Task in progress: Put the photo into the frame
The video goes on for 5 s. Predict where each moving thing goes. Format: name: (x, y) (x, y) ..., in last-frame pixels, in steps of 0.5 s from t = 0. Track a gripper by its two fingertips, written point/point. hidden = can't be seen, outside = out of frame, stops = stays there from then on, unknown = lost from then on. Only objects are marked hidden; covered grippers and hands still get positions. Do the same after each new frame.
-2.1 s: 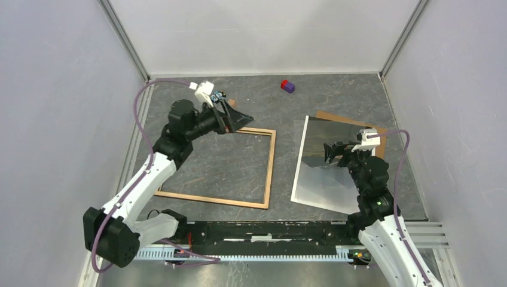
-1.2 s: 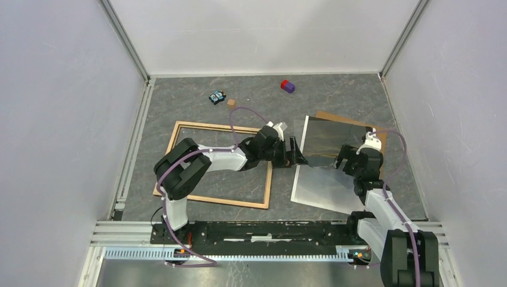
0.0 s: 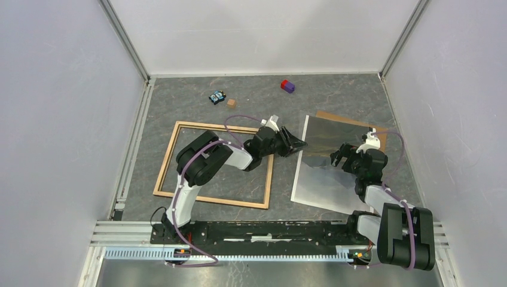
clear pane: (334, 163) (334, 163) (280, 134) (253, 142) (250, 143) (251, 145) (251, 148) (249, 148) (240, 146) (229, 145) (220, 144)
robot's left gripper: (304, 148)/(307, 144) (306, 146)/(306, 146) (267, 123)/(267, 123) (226, 136)/(226, 136) (227, 133)/(227, 133) (229, 136)/(229, 136) (226, 151)/(229, 141) (191, 133)/(207, 121) (213, 104)/(232, 100) (205, 105)/(224, 105) (205, 106)/(223, 105)
robot's right gripper: (331, 155)/(349, 159) (329, 156)/(347, 160) (312, 160)/(331, 159) (296, 162)/(310, 168) (289, 165)/(295, 176) (288, 159)/(288, 168) (286, 158)/(286, 158) (280, 155)/(280, 155) (276, 153)/(276, 153) (259, 144)/(259, 144) (246, 137)/(246, 137)

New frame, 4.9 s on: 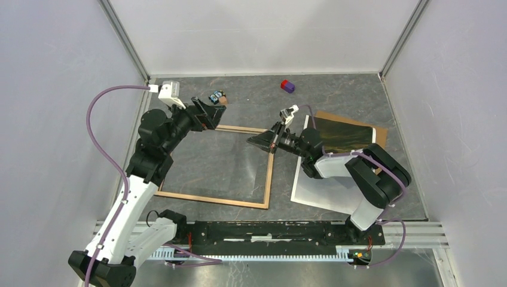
clear pane: (222, 144) (215, 144) (214, 154) (216, 160) stops
robot's right gripper: (247, 139)/(247, 139) (238, 139)/(238, 139) (242, 153)/(242, 153) (250, 160)/(250, 160) (253, 161)/(253, 161) (253, 160)/(253, 160) (255, 160)/(255, 160) (255, 158)/(255, 158) (255, 155)/(255, 155) stops

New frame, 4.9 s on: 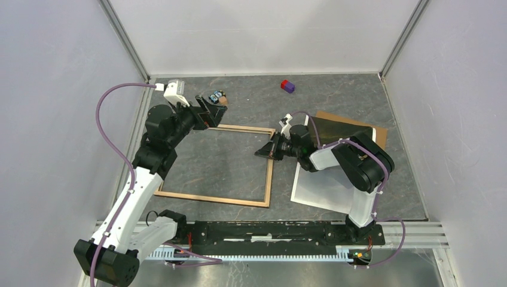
clear pane: (218, 160) (218, 160) (218, 161) (218, 161) (219, 162) (217, 161) (215, 150) (208, 137) (204, 135) (207, 147) (212, 156)
robot's right gripper: (256, 153)/(256, 153) (256, 153)/(256, 153) (255, 155)/(258, 157) (256, 161)/(260, 163) (255, 162)/(256, 162) (254, 161)/(254, 161) (247, 144)/(247, 144) (238, 131)/(238, 131) (226, 127)/(226, 127) (232, 147)/(232, 147) (244, 157)/(244, 157)

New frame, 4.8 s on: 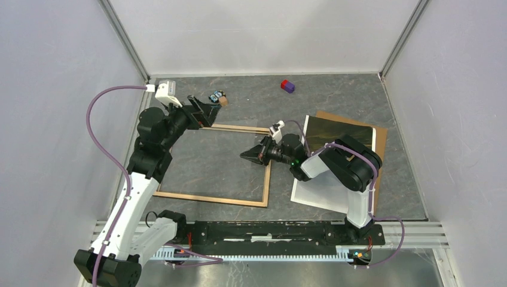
robot's right gripper: (241, 155)/(241, 155) (245, 159)/(245, 159) (249, 159)/(249, 159) (250, 159)/(250, 159) (251, 159)/(251, 159) (251, 160)/(251, 160) (251, 160)/(251, 160) (252, 159)/(252, 159) (253, 160)/(253, 160) (253, 160)/(253, 160) (254, 161)/(260, 163)

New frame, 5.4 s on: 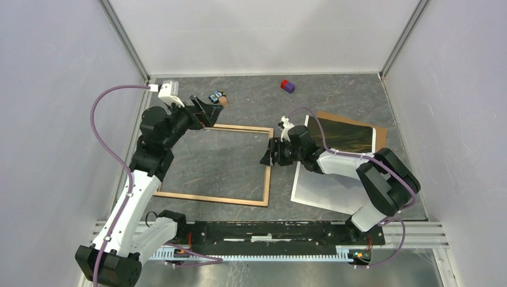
landscape photo with white back: (336, 165) (336, 165) (336, 165) (336, 165) (336, 165) (337, 164) (339, 163) (313, 151) (284, 139) (275, 143) (270, 138)
robot's left gripper: (203, 106)/(221, 105) (204, 106)/(221, 105) (228, 118)/(243, 115) (286, 170)/(302, 174) (294, 171)/(310, 169) (304, 163)/(311, 161) (310, 159)/(310, 159) (292, 141)/(292, 141) (262, 130)/(262, 130) (254, 130)/(254, 130) (235, 129)/(248, 118)
robot's right gripper: (261, 161)/(273, 160) (263, 160)/(274, 157) (310, 151)/(331, 148) (342, 164)/(362, 170) (339, 157)/(356, 164) (336, 157)/(353, 163) (334, 158)/(351, 163) (315, 156)/(335, 154) (263, 180)/(279, 160) (280, 169)/(291, 162) (292, 161)/(292, 161)

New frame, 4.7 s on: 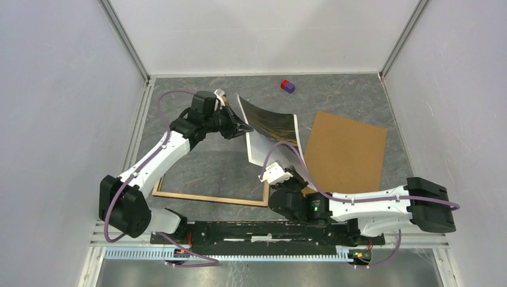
landscape photo with white back: (274, 143) (263, 137) (246, 134) (236, 151) (229, 164) (222, 164) (219, 164) (216, 164) stops
robot's left gripper: (252, 129)/(252, 129) (223, 115)/(238, 107) (179, 89)/(197, 88) (191, 94)/(212, 92) (197, 96)/(217, 94) (199, 96)/(218, 94) stops
robot's right gripper: (289, 166)/(291, 165) (292, 156)/(292, 156) (238, 149)/(238, 149) (269, 169)/(269, 169) (266, 171)/(266, 171) (256, 168)/(256, 168) (251, 168)/(251, 168) (248, 166)/(249, 166) (246, 168)/(246, 168) (242, 167)/(249, 169) (254, 167)/(270, 164)

